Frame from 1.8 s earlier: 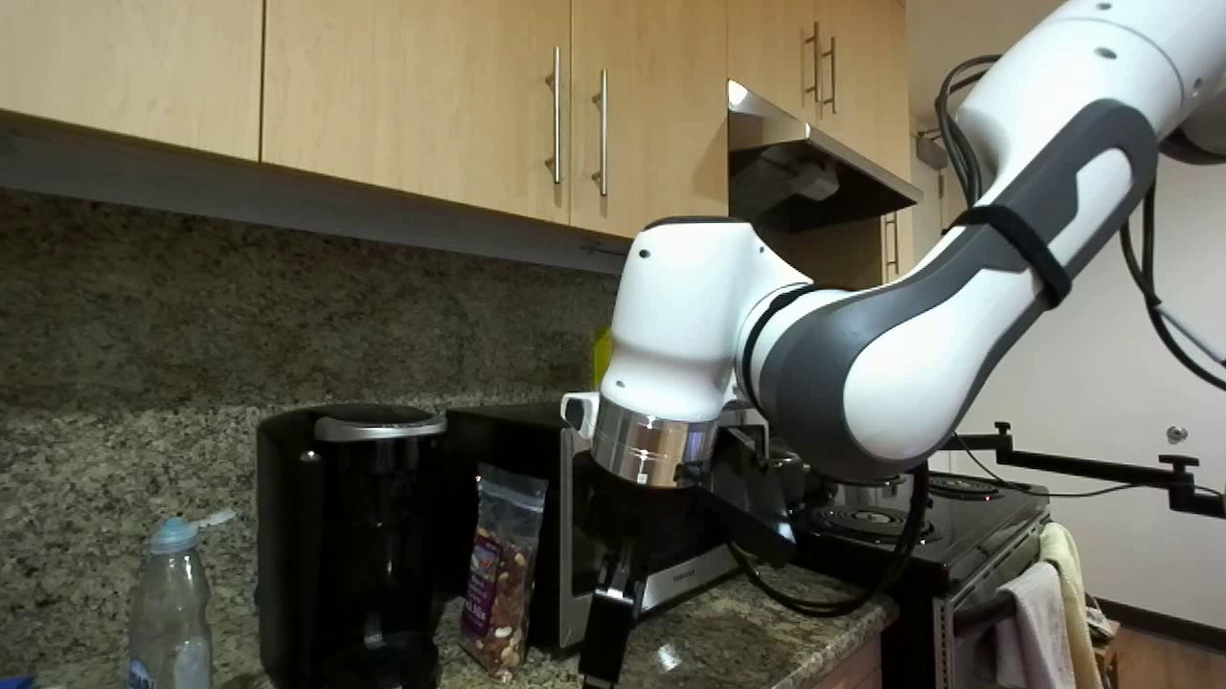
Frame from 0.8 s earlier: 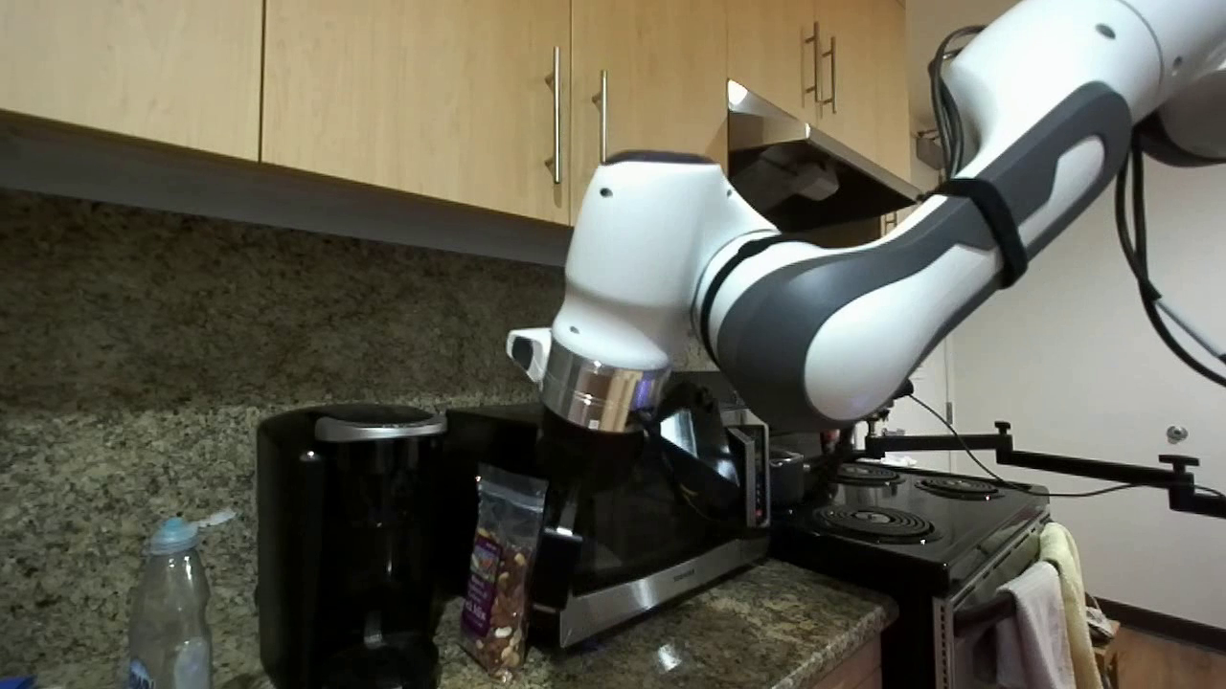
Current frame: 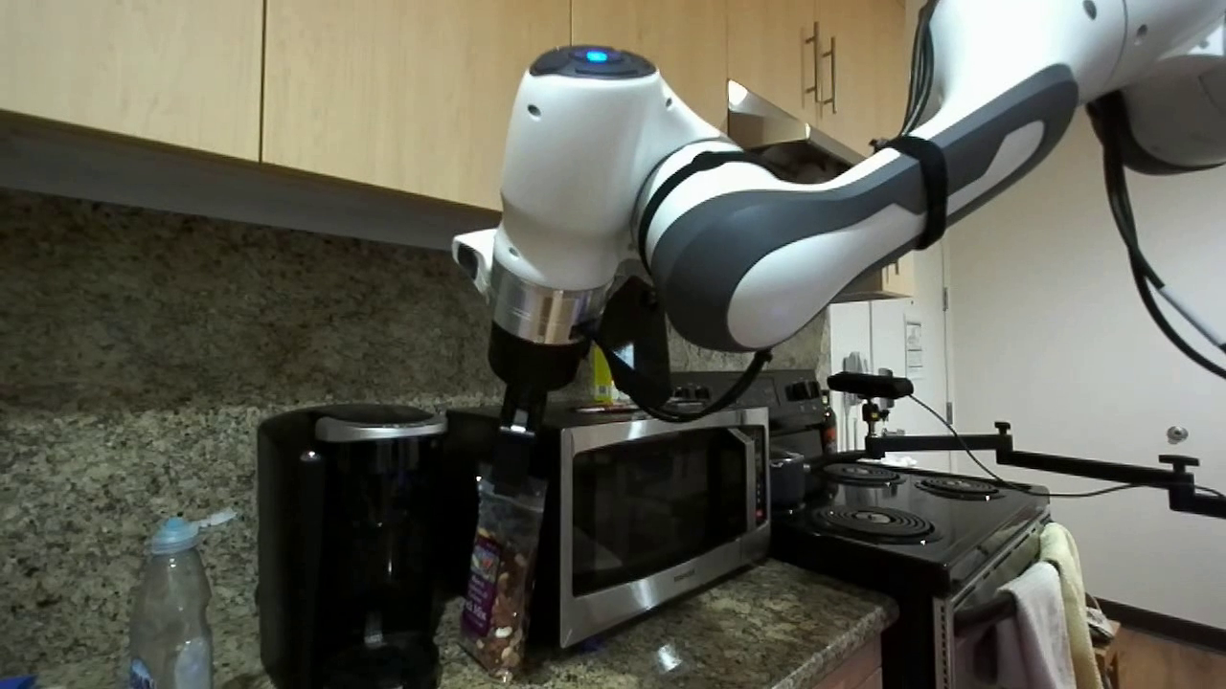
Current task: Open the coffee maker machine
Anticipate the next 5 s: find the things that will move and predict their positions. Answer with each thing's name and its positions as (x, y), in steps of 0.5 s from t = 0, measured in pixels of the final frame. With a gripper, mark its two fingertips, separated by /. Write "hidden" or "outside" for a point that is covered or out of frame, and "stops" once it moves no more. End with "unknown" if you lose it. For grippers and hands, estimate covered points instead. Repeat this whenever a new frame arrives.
gripper: (523, 417)/(505, 486) (519, 347)/(518, 407) (437, 352)/(448, 418) (422, 365)/(442, 433) (421, 366)/(441, 434) (390, 371)/(407, 443) (365, 371)/(372, 447) (404, 385)/(409, 459) (419, 343)/(417, 416) (423, 335)/(415, 409) (439, 304)/(427, 379)

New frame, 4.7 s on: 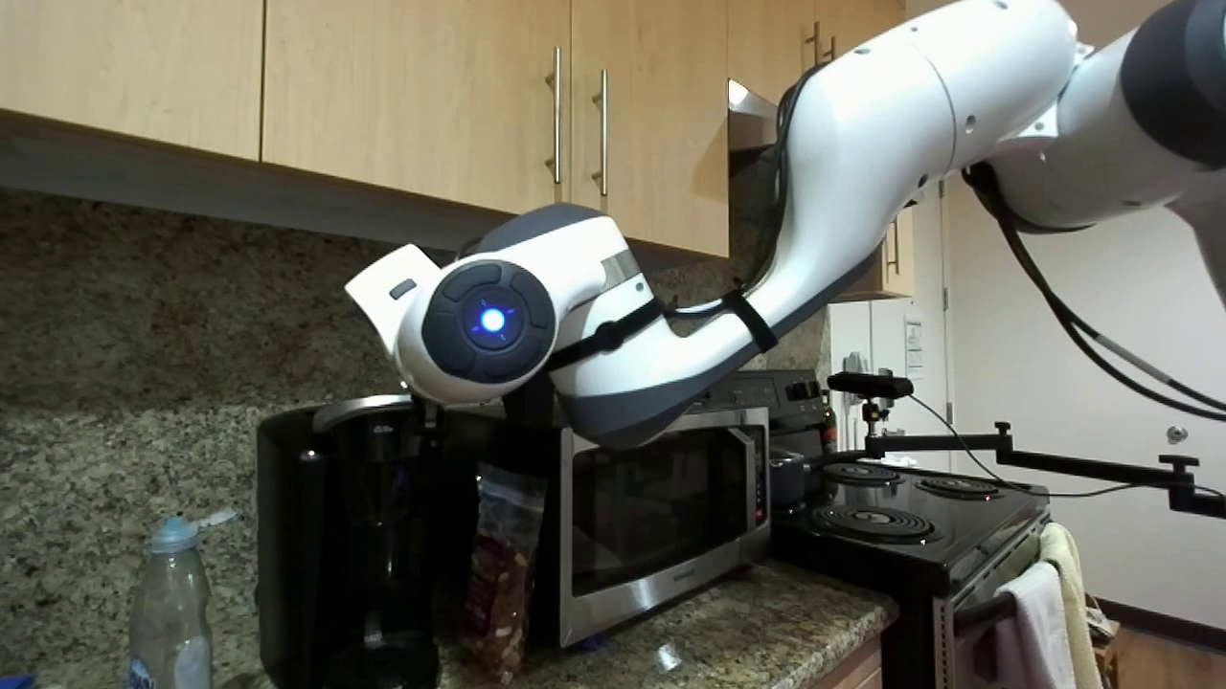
gripper: (429, 325)/(420, 400) (440, 287)/(427, 363) (420, 355)/(406, 436) (416, 364)/(402, 446) (406, 350)/(383, 434) (446, 277)/(409, 345) (459, 272)/(426, 340) (454, 255)/(435, 325) (427, 304)/(412, 376) (417, 323)/(407, 396) (381, 331)/(380, 410)

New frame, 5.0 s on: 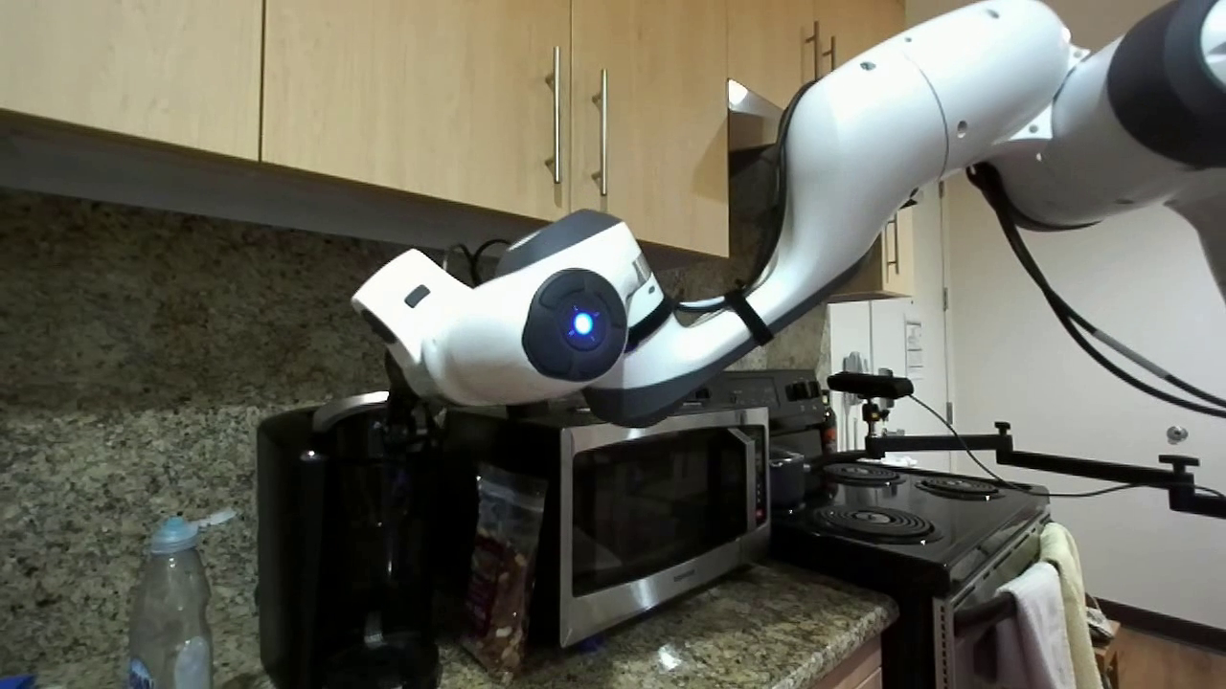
gripper: (381, 331)/(380, 410) (379, 318)/(376, 397) (386, 301)/(374, 378) (402, 279)/(384, 352) (488, 89)/(452, 161) (549, 25)/(502, 82) (551, 88)/(504, 132) (554, 82)/(507, 124) (555, 237)/(522, 282) (670, 386)/(658, 437) (745, 407)/(757, 452)

